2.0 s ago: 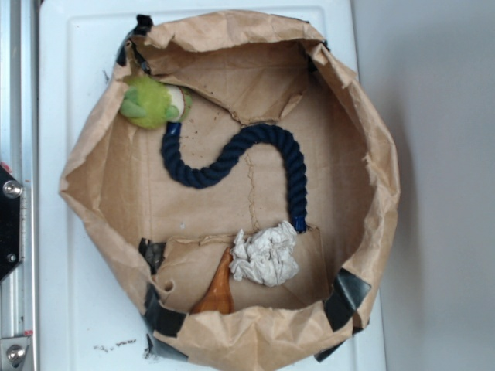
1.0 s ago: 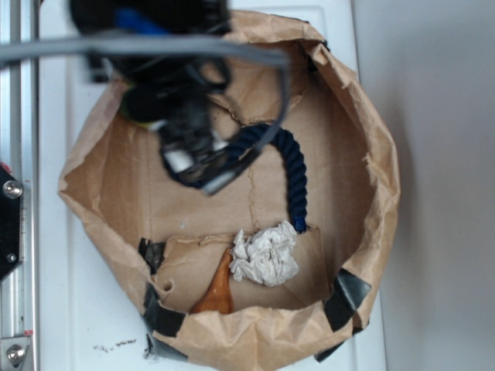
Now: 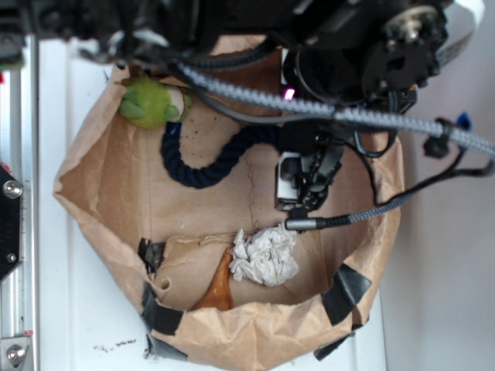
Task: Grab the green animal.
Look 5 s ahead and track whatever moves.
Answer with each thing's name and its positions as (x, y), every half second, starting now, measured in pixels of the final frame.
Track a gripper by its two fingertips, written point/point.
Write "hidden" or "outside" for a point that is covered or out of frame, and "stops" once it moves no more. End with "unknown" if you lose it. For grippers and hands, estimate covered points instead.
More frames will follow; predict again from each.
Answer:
black robot gripper: (292, 185)/(308, 89) (246, 195)/(277, 103) (213, 195)/(254, 108) (201, 178)/(243, 98) (193, 165)/(235, 89) (173, 158)/(218, 83) (165, 156)/(208, 82) (174, 164)/(209, 90) (166, 162)/(201, 88) (150, 170)/(187, 89) (136, 180)/(166, 96)

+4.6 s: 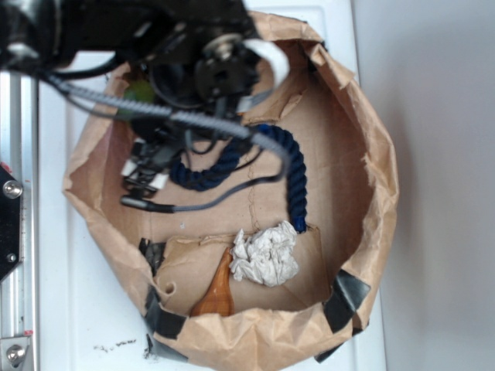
black robot gripper: (147, 172)/(184, 90) (133, 182)/(162, 97) (120, 192)/(139, 104) (166, 169)/(171, 83) (176, 164)/(174, 79) (189, 159)/(184, 75) (196, 156)/(193, 74) (168, 149)/(176, 65) (150, 153)/(158, 63) (149, 157)/(153, 66) (149, 154)/(150, 67)

